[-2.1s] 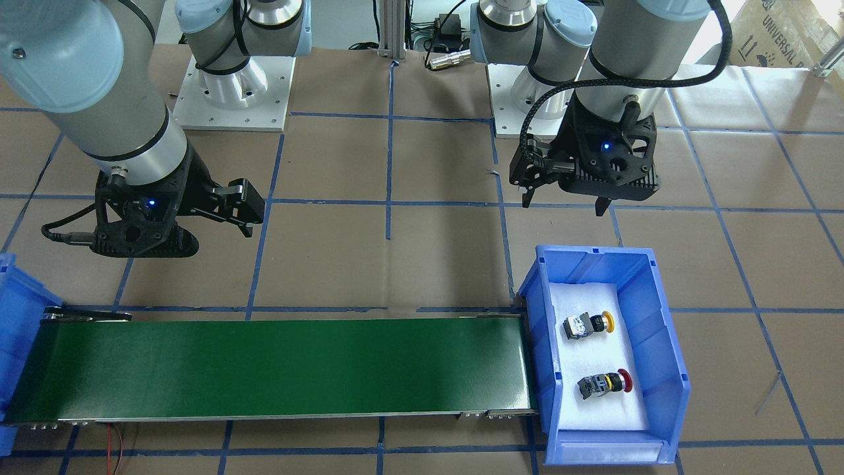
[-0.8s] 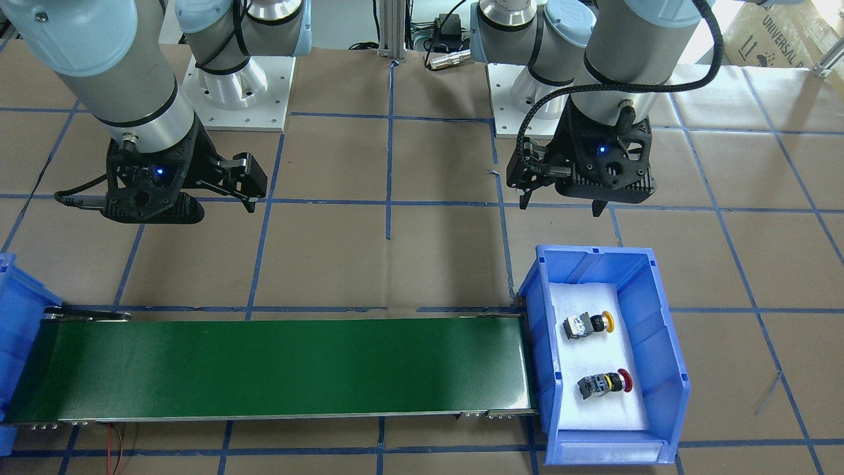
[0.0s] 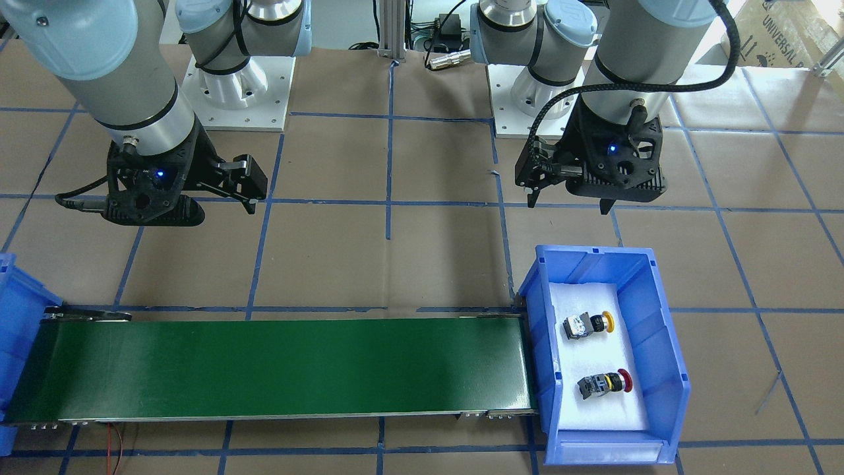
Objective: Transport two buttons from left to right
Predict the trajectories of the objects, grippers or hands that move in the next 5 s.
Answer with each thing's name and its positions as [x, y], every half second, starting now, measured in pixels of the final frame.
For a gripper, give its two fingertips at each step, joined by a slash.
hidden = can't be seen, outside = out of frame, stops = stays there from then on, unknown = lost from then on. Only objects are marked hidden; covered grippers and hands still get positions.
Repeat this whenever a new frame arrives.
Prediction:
robot's left gripper: [598, 210]/[532, 203] [617, 211]/[551, 204] [664, 244]/[601, 224] [640, 320]/[587, 287] [613, 351]/[572, 313] [602, 353]/[564, 316] [590, 347]/[560, 317] [597, 345]/[577, 326] [616, 340]/[588, 325] [538, 354]/[506, 352] [468, 376]/[439, 380]

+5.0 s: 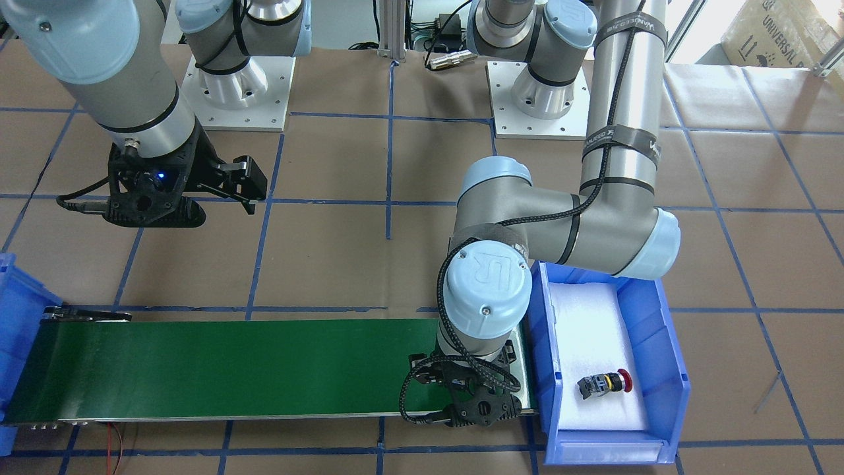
yellow-capped push button: hidden hidden [444, 360] [438, 360] [430, 359] [423, 359] [415, 360] [408, 360] [400, 360] [391, 360] [383, 360]
robot's left gripper: [468, 375]/[438, 380] [456, 366]/[428, 373] [472, 354]/[423, 365] [550, 341]/[488, 337] [639, 371]/[580, 340] [632, 410]/[594, 359] [604, 408]/[578, 357] [592, 392]/[581, 369] [616, 376]/[599, 360] [576, 346]/[555, 342] [511, 360]/[490, 360]
robot's right gripper: [250, 208]/[183, 208] [250, 208]/[183, 208] [250, 208]/[183, 208] [250, 208]/[183, 209] [248, 219]/[181, 220] [248, 228]/[181, 229] [250, 237]/[183, 237] stops

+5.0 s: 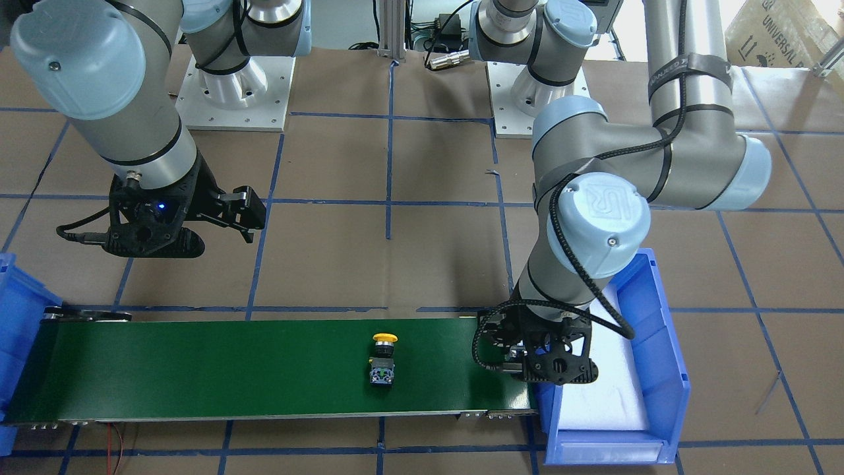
yellow-capped push button: [382, 360] [372, 360] [362, 360] [354, 360] [347, 360] [339, 361] [330, 362] [322, 362] [314, 362] [307, 362] [300, 362]
red-capped push button: hidden hidden [483, 367] [477, 367] [470, 367] [462, 367] [453, 367] [445, 367] [438, 367] [431, 367] [424, 367]
robot's left gripper: [511, 361]/[490, 360] [502, 374]/[481, 374] [531, 348]/[471, 346] [567, 234]/[498, 230] [569, 208]/[505, 205] [576, 211]/[512, 207] [579, 205]/[514, 201] stops
robot's right gripper: [249, 236]/[182, 236] [249, 236]/[182, 236] [249, 236]/[183, 236] [249, 237]/[182, 236] [247, 238]/[180, 238] [240, 249]/[174, 247] [240, 251]/[175, 248] [241, 250]/[176, 248] [240, 253]/[174, 251] [244, 288]/[179, 287] [267, 348]/[206, 349]

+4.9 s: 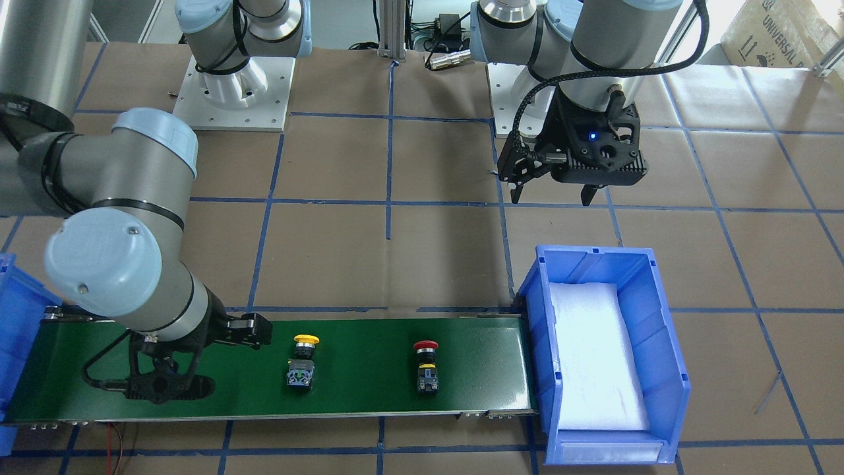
yellow-capped push button: [302, 362] [295, 362] [288, 362] [281, 362] [262, 362] [221, 362] [181, 362] [153, 362] hidden hidden hidden
red-capped push button: [426, 367] [419, 367] [412, 367] [404, 367] [397, 367] [389, 367] [381, 368] [374, 368] [367, 368] [359, 368] [352, 368]
robot's right gripper: [257, 341]/[195, 341] [285, 354]/[227, 354] [290, 359]/[233, 358] [293, 363]/[240, 361] [289, 370]/[242, 369] [276, 377]/[251, 377] [255, 374]/[228, 374] [112, 385]/[80, 385] outside outside outside

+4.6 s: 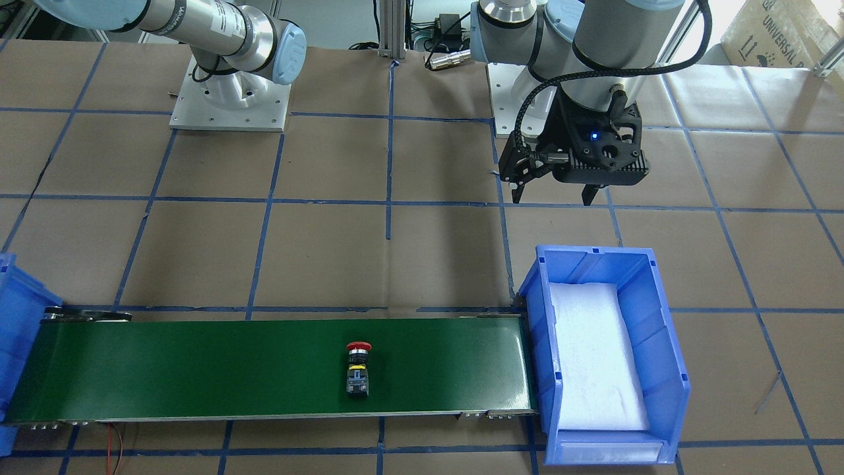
red-capped push button: [357, 368] [351, 368] [345, 368] [338, 369] [330, 369] [322, 369] [314, 369] [307, 369] [300, 369] [293, 370] [287, 370]
robot's right gripper: outside outside outside outside outside [16, 390]/outside [81, 386]/outside [148, 381]/[68, 398] [196, 378]/[122, 392] [253, 381]/[185, 386] [297, 397]/[234, 404]

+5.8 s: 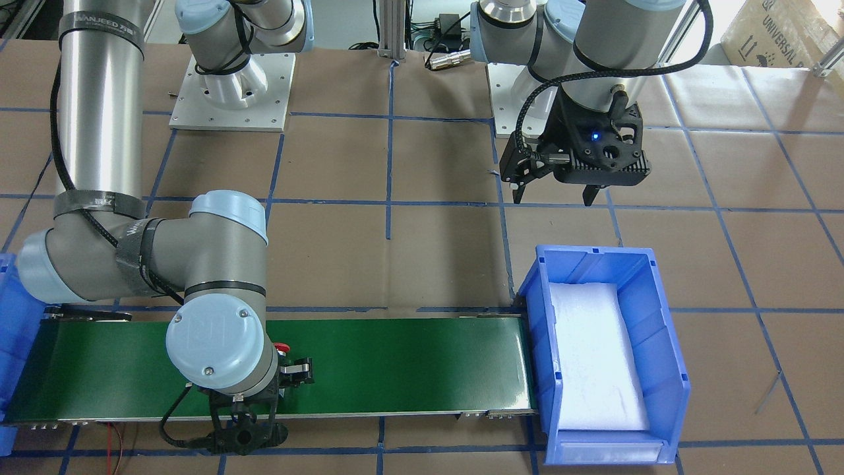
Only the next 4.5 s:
red-capped push button: [276, 371] [234, 364] [146, 365] [27, 372] hidden hidden hidden hidden hidden hidden
robot's right gripper: [295, 381]/[240, 387] [250, 382]/[228, 383] [136, 382]/[110, 383] outside outside outside outside outside [3, 354]/outside [144, 291]/[66, 307]

